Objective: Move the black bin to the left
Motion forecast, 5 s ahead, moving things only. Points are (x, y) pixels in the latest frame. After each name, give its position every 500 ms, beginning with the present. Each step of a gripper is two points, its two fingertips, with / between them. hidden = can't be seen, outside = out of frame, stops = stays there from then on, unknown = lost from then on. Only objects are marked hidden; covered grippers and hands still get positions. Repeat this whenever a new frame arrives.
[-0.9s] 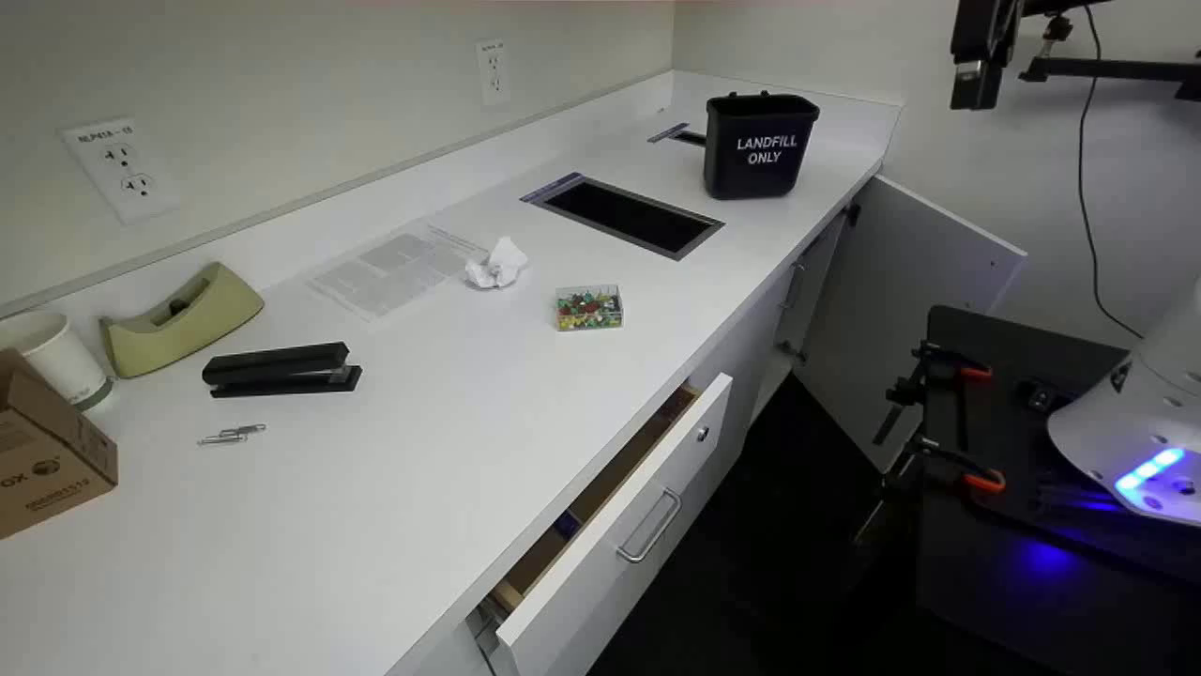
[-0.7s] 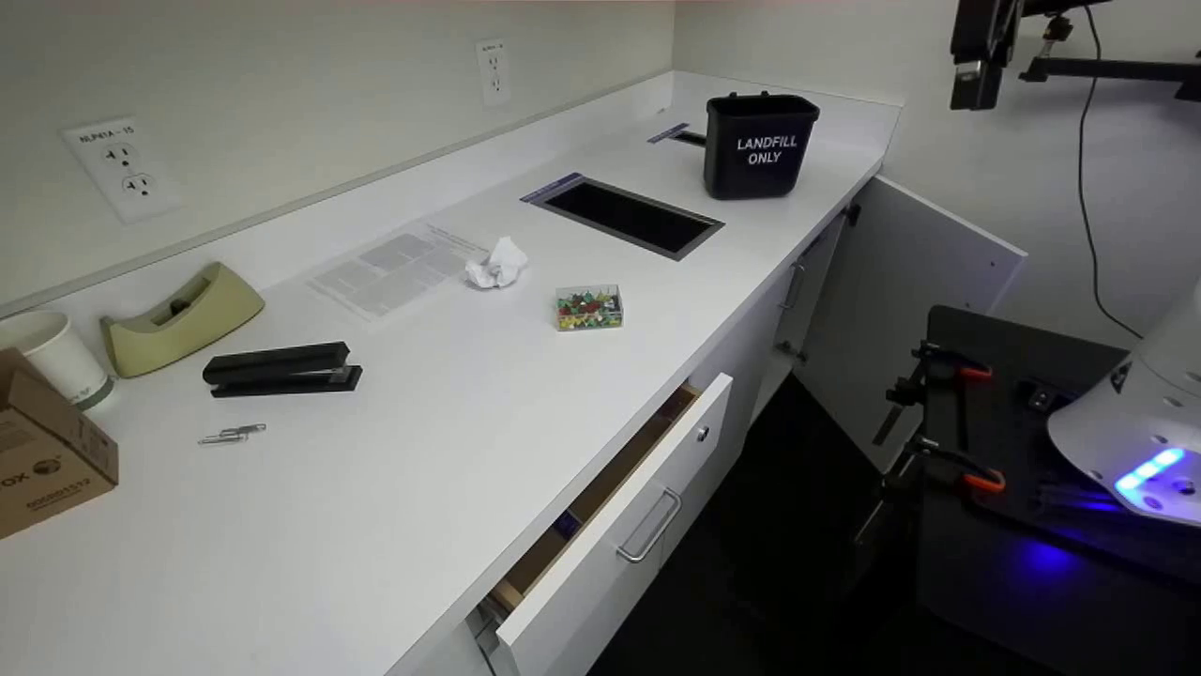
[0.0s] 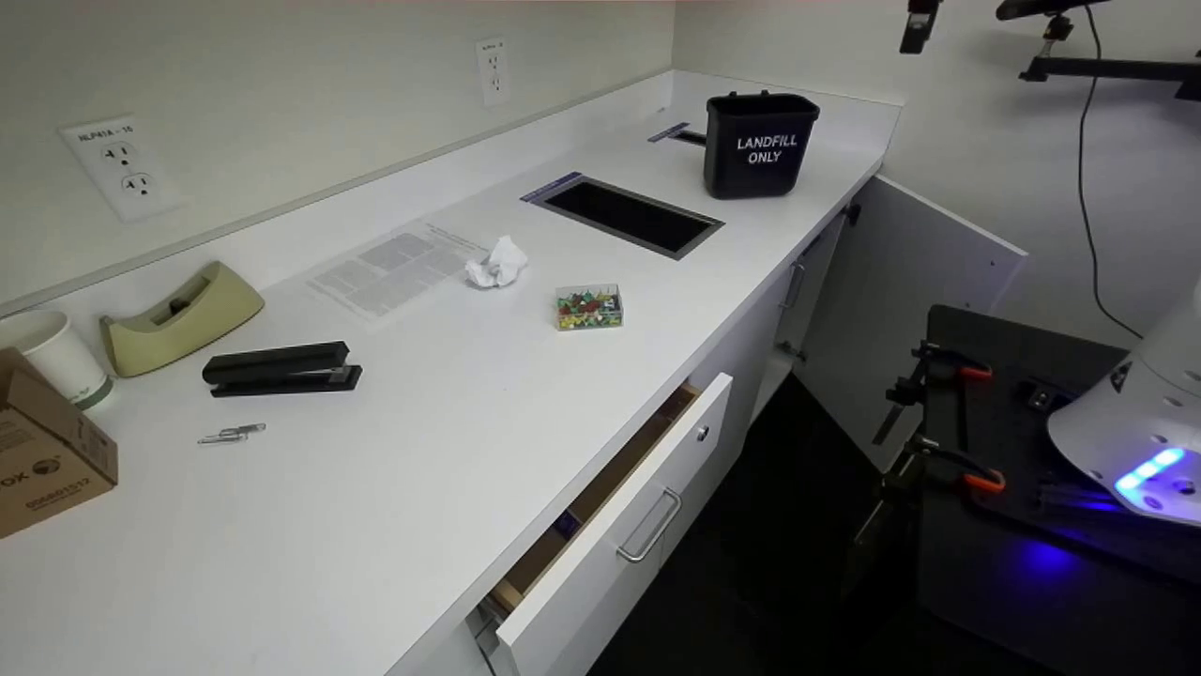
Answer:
black landfill bin: (758, 145) (758, 145) (758, 145) (758, 145) (758, 144) (759, 143) (762, 134) (759, 128) (748, 132) (737, 136) (704, 145)
gripper: (915, 43)/(909, 55) (857, 28)/(863, 42) (848, 31)/(854, 45) (803, 77)/(817, 97) (773, 119)/(789, 136) (771, 137)/(777, 144) (775, 139)/(776, 140) (786, 111)/(787, 112) (776, 117)/(779, 118) (775, 134)/(778, 136) (757, 140)/(760, 142)

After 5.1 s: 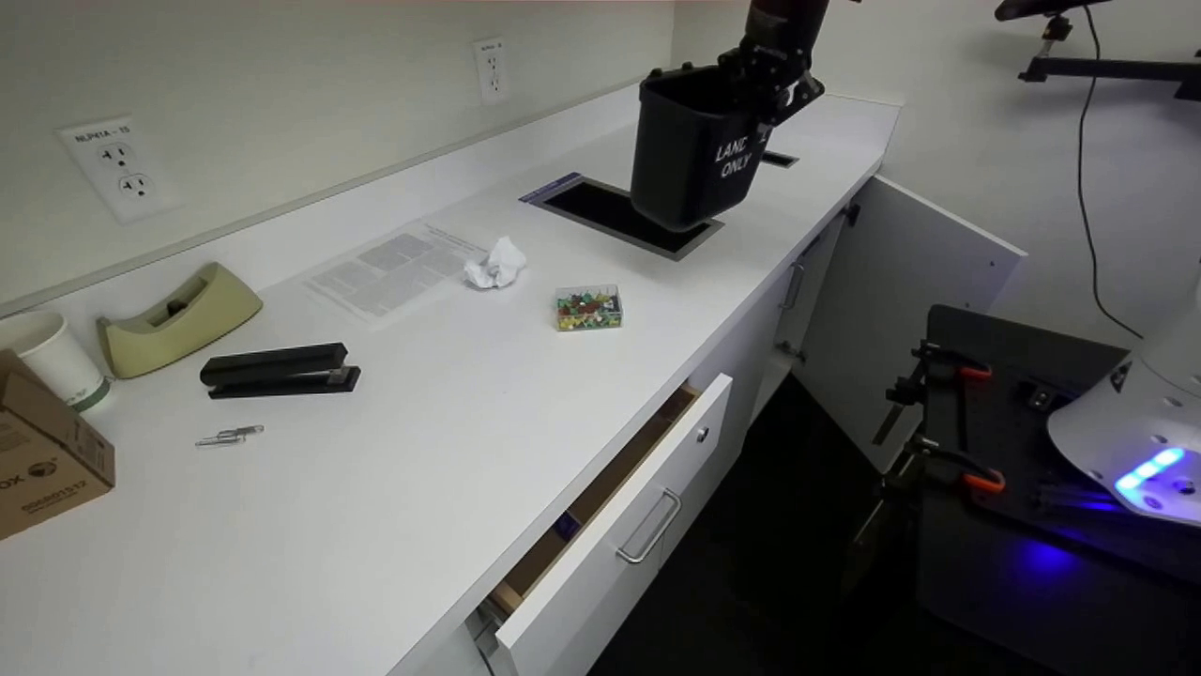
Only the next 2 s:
black landfill bin: (698, 146) (597, 212) (516, 300) (496, 320) (475, 340)
gripper: (746, 144)/(749, 146) (660, 201)/(664, 202) (579, 274)/(584, 274) (532, 303)/(537, 303) (519, 308)/(525, 308)

